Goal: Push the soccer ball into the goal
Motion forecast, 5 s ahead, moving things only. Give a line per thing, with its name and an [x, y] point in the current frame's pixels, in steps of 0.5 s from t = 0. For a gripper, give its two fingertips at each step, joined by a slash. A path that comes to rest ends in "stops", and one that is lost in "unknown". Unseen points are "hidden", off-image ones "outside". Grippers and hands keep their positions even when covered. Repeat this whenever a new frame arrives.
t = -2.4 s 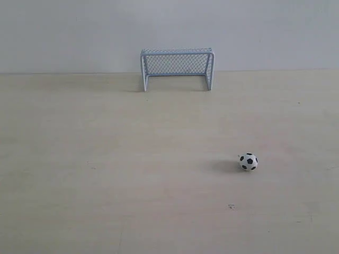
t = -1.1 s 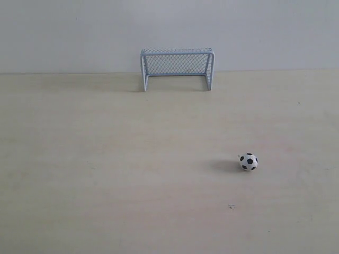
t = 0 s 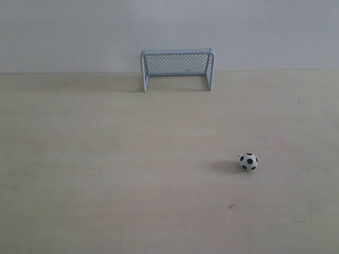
robot's right gripper: outside outside outside outside outside outside [337, 156]/[337, 156] [324, 164]/[324, 164] [316, 171]/[316, 171] [316, 178]/[316, 178] [318, 179]/[318, 179]

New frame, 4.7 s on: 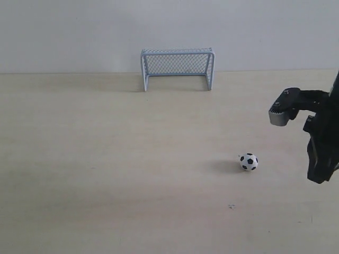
robot's right gripper: [315, 180]/[315, 180] [317, 180]/[317, 180] [289, 173]/[289, 173] [271, 176]/[271, 176] [264, 172]/[264, 172] [264, 172]/[264, 172] [264, 172]/[264, 172] [265, 173]/[265, 173] [271, 179]/[271, 179] [273, 175]/[273, 175] [274, 178]/[274, 178]

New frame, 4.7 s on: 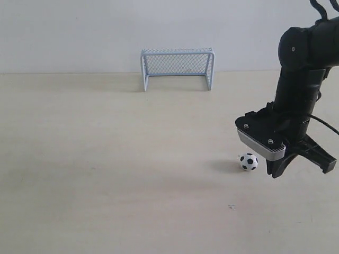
small black and white soccer ball: [249, 162] [249, 162] [249, 162] [249, 162] [229, 140] [180, 99] [146, 101] [129, 141] [106, 193] hidden hidden
robot's right gripper: [274, 176]/[274, 176] [272, 179]/[272, 179] [269, 178]/[269, 178] [284, 191]/[284, 191] [264, 182]/[264, 182] [240, 151]/[240, 151] [279, 133]/[279, 133] [287, 135]/[287, 135] [291, 114]/[291, 114] [288, 96]/[288, 96] [292, 93]/[292, 93]

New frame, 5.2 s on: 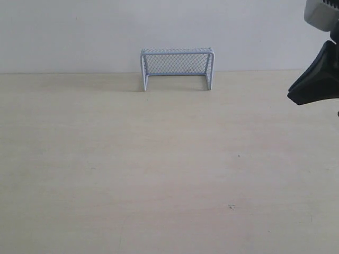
robot's right gripper: [294, 93]/[294, 93] [293, 77]/[293, 77] [324, 58]/[324, 58] outside outside outside outside outside outside outside outside

